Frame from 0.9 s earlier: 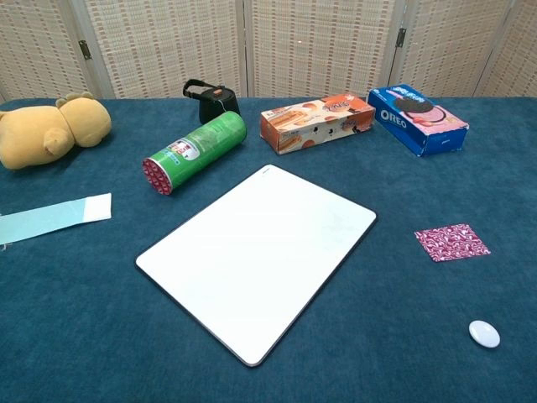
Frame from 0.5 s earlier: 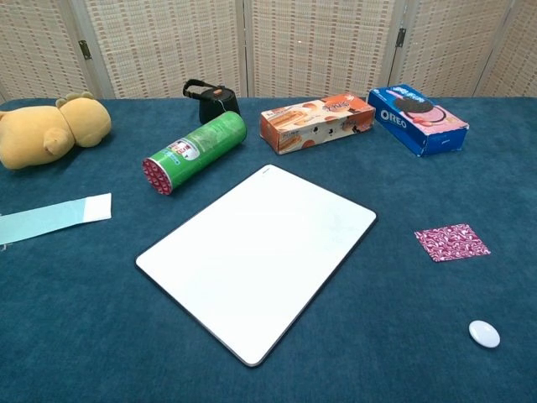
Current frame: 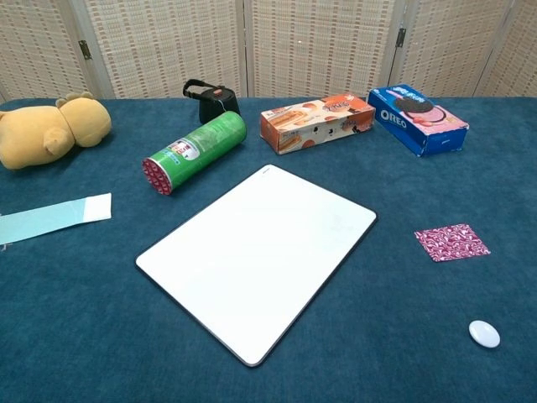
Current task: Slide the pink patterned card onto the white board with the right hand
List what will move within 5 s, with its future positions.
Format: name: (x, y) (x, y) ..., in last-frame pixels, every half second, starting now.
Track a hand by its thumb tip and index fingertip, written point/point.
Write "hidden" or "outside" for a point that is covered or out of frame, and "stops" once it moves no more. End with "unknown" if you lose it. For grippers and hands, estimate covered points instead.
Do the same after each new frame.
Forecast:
pink patterned card: (452, 243) (452, 243) (452, 243) (453, 243) (444, 240) (394, 225) (305, 215) (303, 223) stops
five-fingered robot hand: outside (504, 261)/(467, 209) (486, 262)/(452, 216) (471, 262)/(441, 224) (460, 257)/(432, 224) (410, 240)/(383, 205) (323, 226)/(294, 191) (367, 225)/(322, 171) (486, 293)/(432, 244) (513, 347)/(465, 307) (502, 353)/(470, 325)

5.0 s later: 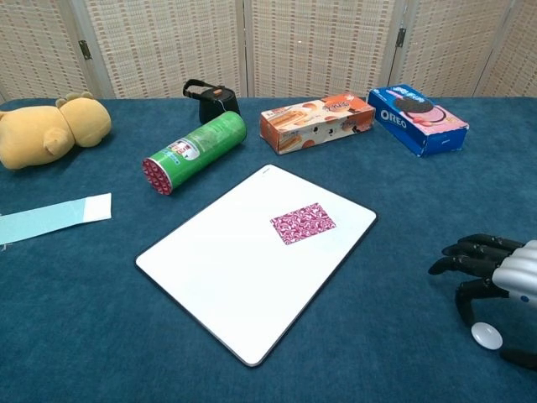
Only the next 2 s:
white round magnet: (487, 336) (488, 330) (407, 264) (342, 220) (316, 214)
five-fingered robot hand: (502, 353)/(470, 325) (499, 344)/(473, 319) (415, 277)/(395, 254) (347, 231)/(332, 211) (321, 223)/(308, 206)

